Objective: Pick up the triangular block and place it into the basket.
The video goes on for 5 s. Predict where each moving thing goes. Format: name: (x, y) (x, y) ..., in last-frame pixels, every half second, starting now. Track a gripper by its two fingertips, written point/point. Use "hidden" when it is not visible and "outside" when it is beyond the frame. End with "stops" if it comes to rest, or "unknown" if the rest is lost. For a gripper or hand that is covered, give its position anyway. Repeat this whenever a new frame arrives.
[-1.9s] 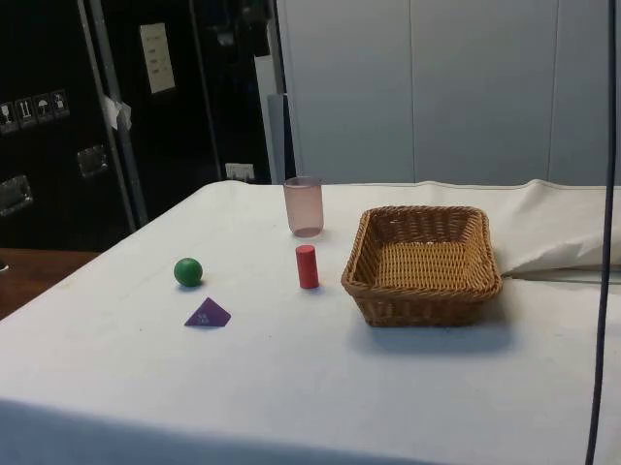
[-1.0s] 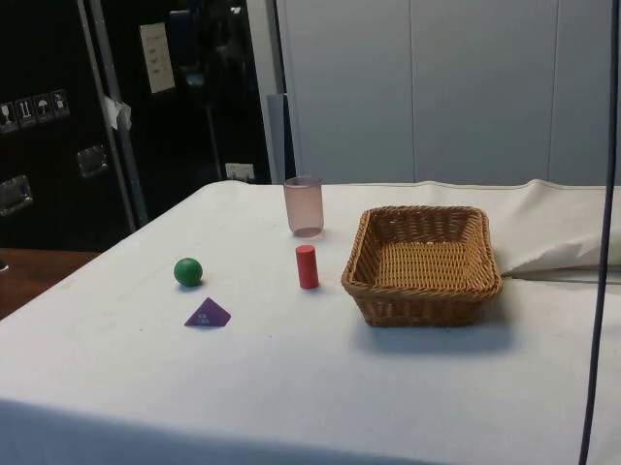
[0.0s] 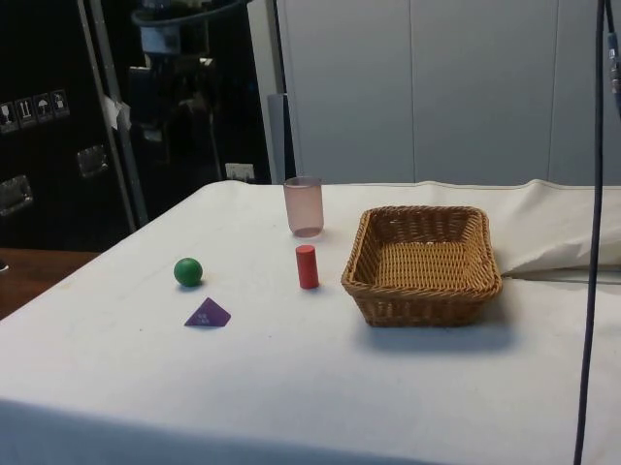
purple triangular block: (209, 314) (209, 314) (209, 314) (209, 314) (209, 314) (209, 314) (207, 316) (205, 295) (202, 270) (204, 234) (230, 210)
black robot gripper: (163, 163)/(201, 143) (173, 198)/(210, 177) (180, 236)/(215, 212) (181, 275)/(216, 248) (184, 308)/(217, 278) (192, 324)/(217, 296) (199, 321)/(212, 306) (197, 300)/(210, 286) (194, 275)/(208, 262) (196, 238)/(211, 226) (223, 214)/(236, 203)

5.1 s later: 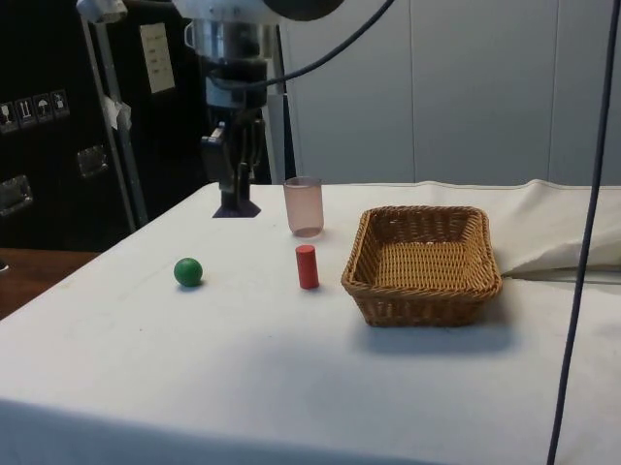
purple triangular block: (237, 206) (276, 197) (311, 193) (340, 203) (371, 217) (402, 235) (424, 262) stops
black robot gripper: (230, 209)/(243, 200) (270, 200)/(281, 191) (307, 195)/(315, 186) (337, 206)/(344, 196) (370, 220)/(374, 210) (402, 238)/(404, 228) (424, 264)/(424, 253) (425, 264)/(425, 251) (414, 254)/(415, 232) (391, 220)/(395, 201) (354, 192)/(364, 175)

